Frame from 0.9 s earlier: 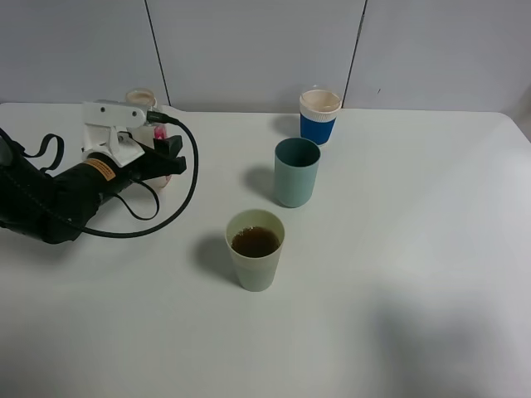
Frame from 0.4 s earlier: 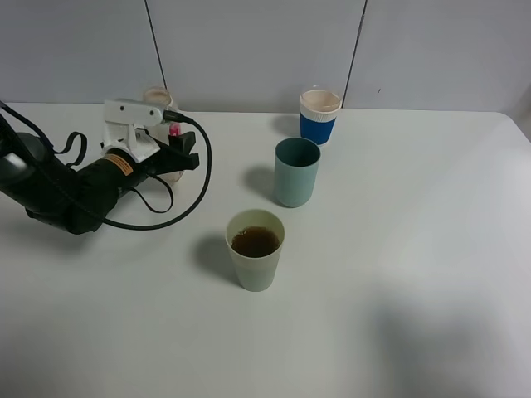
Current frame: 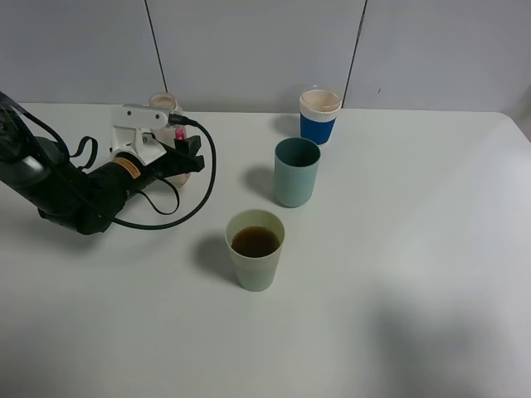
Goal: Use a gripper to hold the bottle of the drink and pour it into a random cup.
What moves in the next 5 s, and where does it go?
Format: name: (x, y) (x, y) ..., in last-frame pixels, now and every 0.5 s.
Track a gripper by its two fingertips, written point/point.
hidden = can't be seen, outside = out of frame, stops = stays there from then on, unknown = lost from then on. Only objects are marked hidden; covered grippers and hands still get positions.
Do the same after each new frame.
black gripper: (202, 163)/(198, 142) (203, 162)/(199, 139) (204, 167)/(200, 147) (204, 167)/(200, 147) (204, 168)/(204, 146) (202, 161)/(206, 141) (203, 138)/(210, 117) (199, 117)/(210, 96) (183, 80)/(198, 50) (135, 38)/(159, 9) (94, 34)/(125, 5)

